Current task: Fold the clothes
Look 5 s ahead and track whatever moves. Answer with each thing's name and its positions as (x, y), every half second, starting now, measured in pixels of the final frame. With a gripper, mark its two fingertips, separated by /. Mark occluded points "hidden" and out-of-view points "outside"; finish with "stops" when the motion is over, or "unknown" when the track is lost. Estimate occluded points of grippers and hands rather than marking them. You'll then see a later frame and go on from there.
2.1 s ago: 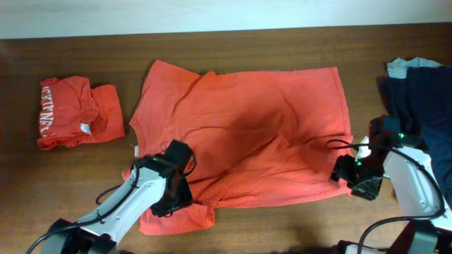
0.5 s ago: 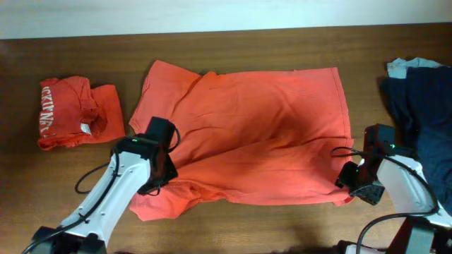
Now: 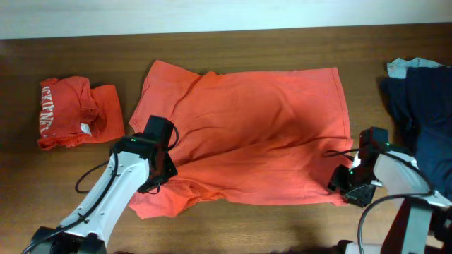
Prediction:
orange-red T-shirt: (237, 138) (238, 133) (239, 129) (240, 125) (240, 126) (240, 126) (240, 126) (240, 126) (239, 122) stops
robot's left gripper: (156, 179)/(156, 179) (156, 178)/(156, 178) (153, 164)/(153, 164) (153, 143)/(153, 143) (147, 156)/(156, 153) (159, 164)/(169, 162) (168, 165)/(168, 165) (159, 153)/(159, 153) (146, 142)/(146, 142) (150, 118)/(150, 118) (156, 113)/(156, 113)
robot's right gripper: (329, 191)/(347, 201) (336, 197)/(337, 197) (344, 175)/(344, 175) (350, 153)/(350, 153) (350, 152)/(350, 153) (350, 152)/(350, 153) (350, 152)/(350, 152) (349, 157)/(349, 157) (358, 150)/(358, 150) (356, 135)/(356, 135) (347, 119)/(347, 119)

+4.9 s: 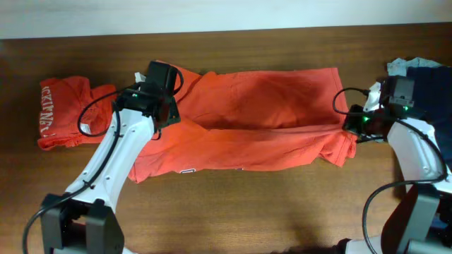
robot's left gripper: (155, 115)/(155, 115) (134, 112)/(168, 103) (139, 51)/(177, 45) (139, 56)/(169, 53) (146, 63)/(173, 62) (161, 69)/(161, 69) (161, 70)/(161, 70) (161, 70)/(161, 70) (161, 70)/(161, 70) (159, 69)/(159, 69) (153, 72)/(153, 72)
robot's right gripper: (348, 123)/(348, 123) (330, 106)/(355, 113) (344, 54)/(374, 58) (322, 65)/(348, 67) (321, 66)/(346, 67) (325, 63)/(346, 64) (321, 68)/(342, 68) (322, 72)/(341, 73) (323, 71)/(338, 72) (329, 75)/(330, 75) (336, 75)/(336, 75)

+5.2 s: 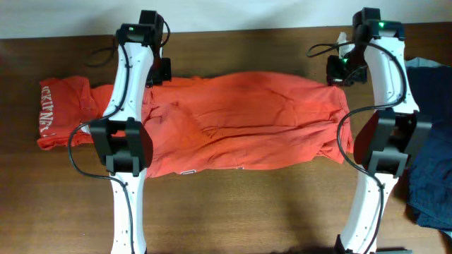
orange-red T-shirt: (239, 123) (239, 130) (240, 133) (241, 135) (240, 139) (240, 140) (240, 140) (240, 140) (260, 137) (257, 137) (248, 137)
robot's left gripper: (152, 83)/(153, 83) (151, 88)/(152, 88) (157, 88)/(158, 88) (158, 116)/(159, 116) (143, 114)/(164, 114) (125, 65)/(160, 62) (125, 60)/(163, 57) (126, 57)/(163, 54) (126, 56)/(163, 52) (126, 53)/(163, 50) (126, 52)/(164, 48)
robot's right gripper: (330, 85)/(330, 85) (339, 100)/(339, 100) (350, 103)/(350, 103) (350, 121)/(350, 121) (344, 125)/(369, 136) (349, 115)/(374, 126) (345, 127)/(367, 136) (341, 138)/(342, 139) (364, 125)/(364, 125) (328, 114)/(328, 115) (274, 120)/(274, 120)

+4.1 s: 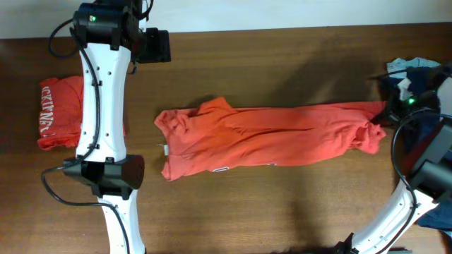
orange-red T-shirt: (265, 136) (255, 137) (246, 137) (237, 138) stops
robot's left gripper: (126, 55)/(163, 52) (126, 53)/(163, 49) (126, 52)/(164, 48) (126, 53)/(163, 49) (121, 55)/(160, 51) (120, 58)/(163, 51) (130, 60)/(176, 57) (92, 48)/(141, 39) (84, 49)/(135, 39) stops
robot's right gripper: (372, 122)/(372, 122) (314, 115)/(314, 115) (267, 120)/(278, 121) (277, 121)/(283, 121) (287, 81)/(316, 78) (349, 80)/(392, 86) (270, 83)/(303, 76) (210, 103)/(233, 93) (208, 99)/(224, 92) (208, 105)/(222, 99) (215, 108)/(215, 108)

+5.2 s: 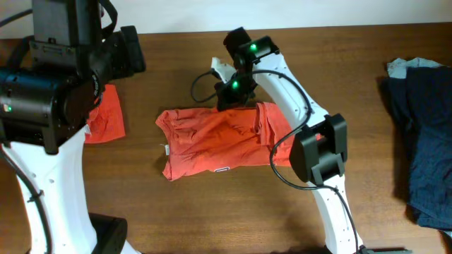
orange-red T-shirt: (237, 139) (237, 139) (237, 139) (237, 139) (237, 139) (237, 139) (237, 139) (225, 140) (225, 140) (226, 140) (217, 141)
robot's left gripper: (83, 51)/(133, 41) (82, 52)/(133, 41) (120, 82)/(163, 76) (155, 129)/(184, 120) (157, 153)/(181, 141) (166, 147)/(184, 137) (185, 138)/(185, 138) (158, 141)/(161, 138) (143, 152)/(155, 145) (163, 144)/(170, 142) (162, 139)/(163, 138)
robot's right gripper: (220, 111)/(220, 111) (215, 132)/(237, 124) (266, 69)/(296, 65) (292, 62)/(322, 61) (320, 57)/(350, 61) (319, 57)/(349, 61) (319, 57)/(349, 61) (325, 57)/(355, 61) stops

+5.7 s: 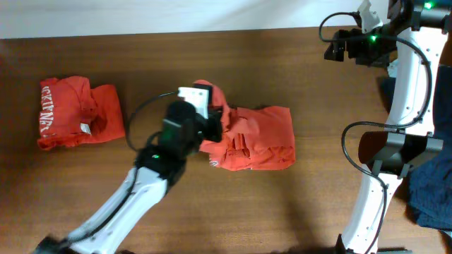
orange-red T-shirt: (247, 133) (261, 133) (273, 134) (273, 135) (273, 135) (273, 135) (273, 135) (273, 135) (273, 136) (279, 138) (297, 142)
robot's left gripper: (220, 105)/(222, 105) (274, 110)/(275, 111) (273, 108)/(304, 119) (272, 84)/(310, 102) (205, 61)/(254, 74) (167, 59)/(215, 64) (171, 69)/(214, 73) (161, 72)/(203, 75) stops
robot's right gripper: (325, 57)/(355, 61) (325, 57)/(355, 61) (325, 57)/(355, 61) (324, 56)/(354, 61) (356, 36)/(397, 42) (341, 84)/(377, 97) (275, 106)/(309, 115) (263, 118)/(295, 128) (274, 127)/(282, 129) (313, 134)/(313, 134) (312, 138)/(335, 146)

